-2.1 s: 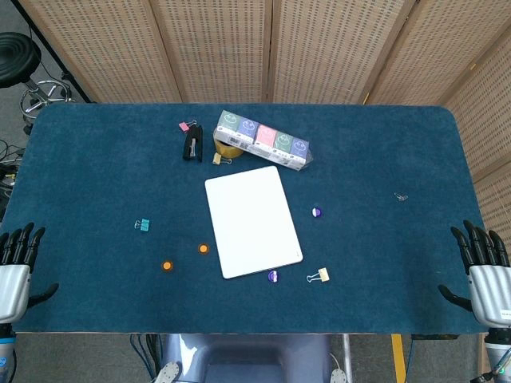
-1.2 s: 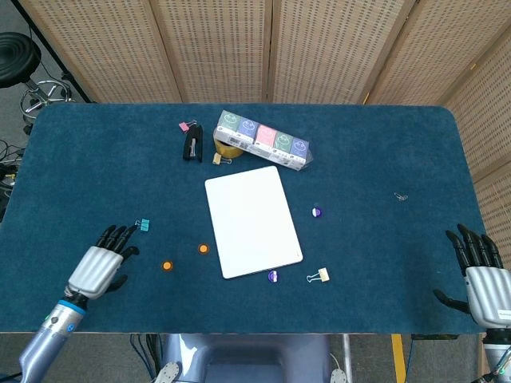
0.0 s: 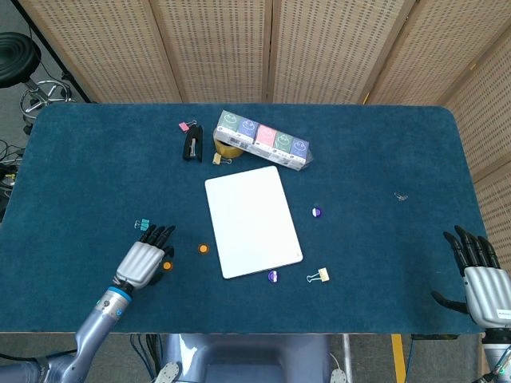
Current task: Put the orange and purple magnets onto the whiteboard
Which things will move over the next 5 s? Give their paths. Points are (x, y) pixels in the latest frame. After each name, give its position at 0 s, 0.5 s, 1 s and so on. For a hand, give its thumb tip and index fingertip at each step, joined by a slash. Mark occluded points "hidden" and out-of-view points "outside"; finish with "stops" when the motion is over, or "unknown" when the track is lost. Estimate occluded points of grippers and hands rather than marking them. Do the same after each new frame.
orange round magnet: (167, 266) (167, 266) (169, 264) (187, 260) (217, 256) (228, 255) stops
left robot hand: (162, 273)/(172, 256) (166, 271)/(172, 261) (168, 270)/(174, 259) (185, 266)/(192, 256) (214, 263)/(223, 252) (216, 261)/(230, 237) (201, 256)/(212, 233) (197, 255)/(204, 238) (201, 255)/(207, 242) stops

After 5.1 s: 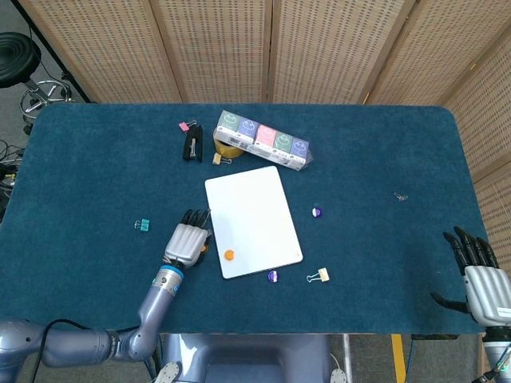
orange round magnet: (203, 248) (203, 246) (212, 240) (220, 240) (225, 238) stops
left robot hand: (202, 254)/(206, 243) (202, 251)/(207, 241) (211, 247)/(216, 236) (220, 246)/(225, 234) (225, 244)/(233, 227) (194, 242)/(203, 201) (126, 245)/(123, 188) (84, 252)/(70, 193) (66, 259)/(50, 199) (65, 257)/(48, 198) (64, 257)/(46, 197)
right robot hand: (431, 293)/(444, 232) (431, 293)/(443, 233) (431, 293)/(444, 233) (433, 291)/(446, 231) (434, 290)/(447, 231) (430, 290)/(441, 231) (410, 290)/(410, 237) (377, 274)/(370, 230) (343, 246)/(333, 211) (326, 226)/(317, 199) (322, 221)/(316, 201)

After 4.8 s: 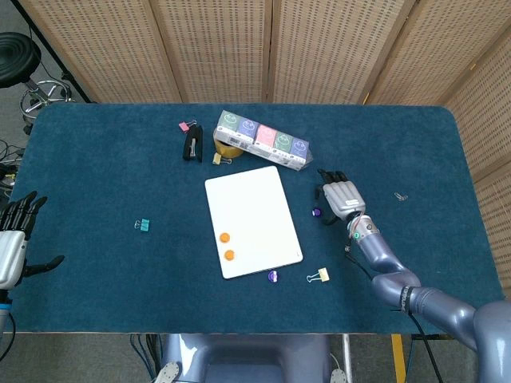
purple round magnet: (317, 212) (317, 212) (317, 212) (317, 212) (317, 212) (317, 212) (314, 212) (298, 221) (279, 233) stops
right robot hand: (323, 222)/(316, 199) (319, 220)/(315, 203) (318, 218)/(315, 204) (318, 218)/(316, 207) (318, 218)/(316, 207) (318, 218)/(316, 207) (315, 218)/(313, 207) (300, 228)/(297, 216) (281, 239)/(276, 228) (281, 238)/(274, 224) (285, 245)/(272, 228)

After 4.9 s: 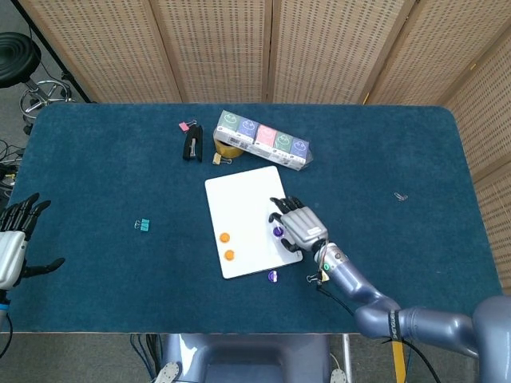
purple round magnet: (273, 276) (273, 276) (273, 276) (273, 276) (273, 276) (275, 278) (275, 279) (278, 280) (276, 278) (276, 254) (285, 245)
right robot hand: (282, 239)/(270, 221) (296, 273)/(283, 258) (290, 279)/(278, 264) (285, 281)/(274, 268) (283, 283)/(274, 270) (282, 283)/(272, 271) (279, 285)/(270, 274) (279, 286)/(271, 275) (278, 284)/(272, 273) (278, 260)/(271, 249) (286, 252)/(281, 241)

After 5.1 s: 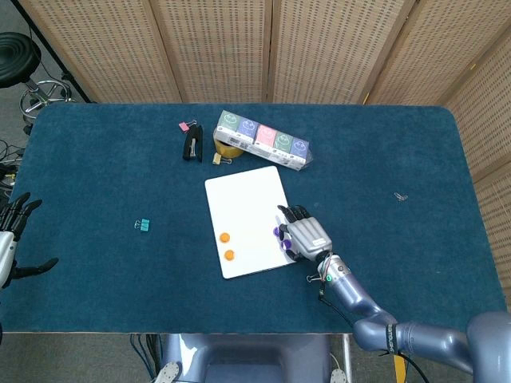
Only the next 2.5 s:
right robot hand: (287, 251)/(282, 239) (288, 253)/(283, 241) (288, 255)/(282, 243) (286, 256)/(277, 236) (315, 256)/(305, 222) (359, 256)/(349, 203)

